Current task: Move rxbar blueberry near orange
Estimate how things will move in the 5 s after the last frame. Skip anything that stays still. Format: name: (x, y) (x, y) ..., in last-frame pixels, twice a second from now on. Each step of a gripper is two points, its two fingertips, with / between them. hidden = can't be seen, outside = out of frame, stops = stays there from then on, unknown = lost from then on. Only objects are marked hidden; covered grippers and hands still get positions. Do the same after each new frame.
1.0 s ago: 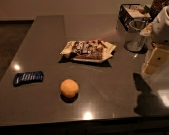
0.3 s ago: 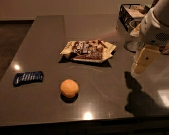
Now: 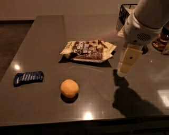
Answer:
blue rxbar snack bar: (29, 78) (29, 78) (29, 78) (29, 78) (29, 78) (29, 78) (29, 78) (30, 76) (35, 71) (46, 65) (56, 64)
robot gripper: (121, 75)/(123, 56) (97, 76)/(99, 56) (71, 78)/(75, 58) (51, 80)/(56, 60) (37, 84)/(42, 63) (32, 87)/(38, 66) (32, 84)/(34, 73) (33, 82)/(35, 72) (38, 75)/(40, 67) (49, 70)/(50, 62) (58, 69)/(60, 61)

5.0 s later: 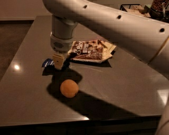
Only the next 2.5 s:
blue rxbar snack bar: (56, 64) (59, 69) (60, 72) (59, 74) (59, 76) (60, 78)
robot gripper: (58, 69)/(60, 61) (61, 74)/(63, 66) (62, 77)/(64, 69) (61, 79)/(64, 71) (59, 84)/(64, 70) (57, 89)/(64, 68)

